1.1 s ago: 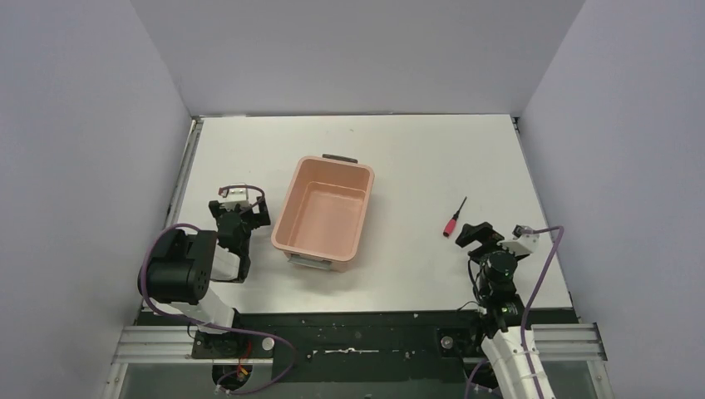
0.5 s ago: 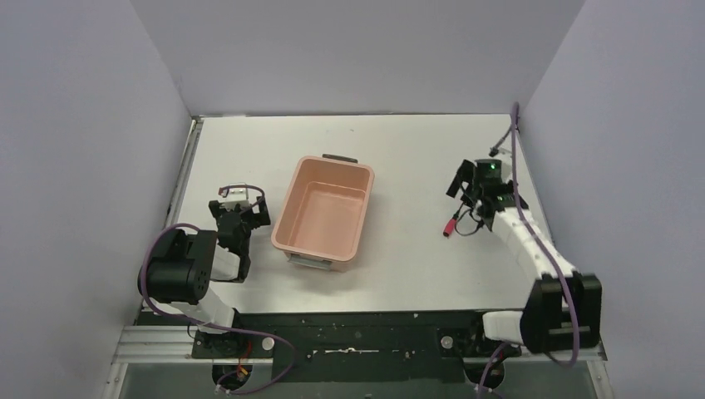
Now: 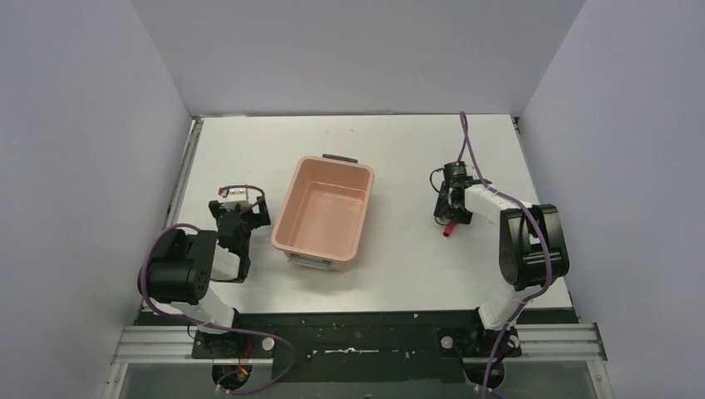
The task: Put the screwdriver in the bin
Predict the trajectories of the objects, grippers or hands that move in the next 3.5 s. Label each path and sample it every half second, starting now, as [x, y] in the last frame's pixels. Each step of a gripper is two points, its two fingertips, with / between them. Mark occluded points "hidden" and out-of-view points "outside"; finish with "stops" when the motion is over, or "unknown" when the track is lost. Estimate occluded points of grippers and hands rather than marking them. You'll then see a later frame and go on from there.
red-handled screwdriver: [454, 218] [444, 180] [327, 183] [332, 226] stops
right gripper: [446, 217]/[458, 222] [440, 182]/[448, 183] [324, 186]/[334, 185] [326, 233]/[341, 229] [317, 230]/[350, 221] [329, 200]/[376, 187] [413, 211]/[464, 211] [437, 236]/[489, 238]

